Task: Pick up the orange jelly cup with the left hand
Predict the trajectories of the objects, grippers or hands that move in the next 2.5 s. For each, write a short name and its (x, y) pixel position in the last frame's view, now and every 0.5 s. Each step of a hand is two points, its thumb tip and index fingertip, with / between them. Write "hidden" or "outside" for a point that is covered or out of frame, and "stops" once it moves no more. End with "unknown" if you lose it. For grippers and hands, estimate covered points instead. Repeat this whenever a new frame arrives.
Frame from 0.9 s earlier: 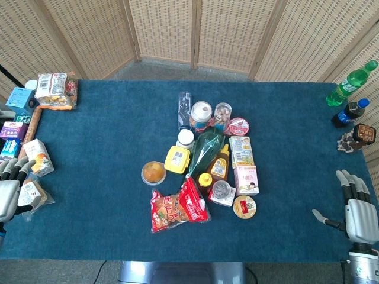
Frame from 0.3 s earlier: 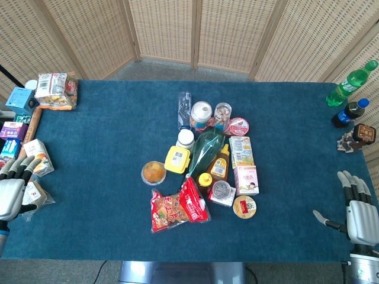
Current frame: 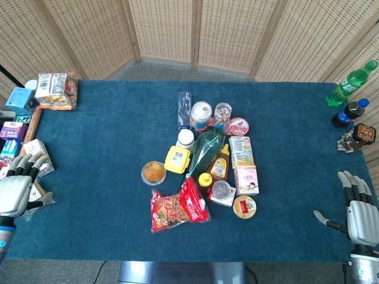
orange jelly cup: (153, 173) (153, 173) (153, 173) (153, 173) (146, 170) (127, 157)
left hand: (52, 193)/(48, 157) (91, 189)/(95, 154) (136, 189)/(146, 157) (151, 185)/(157, 160) (146, 180)/(149, 158) (129, 169)/(129, 145)
right hand: (314, 211)/(339, 172) (316, 212)/(340, 174) (323, 217)/(351, 179) (329, 220)/(359, 183) (329, 220)/(360, 182) (324, 218)/(354, 181)

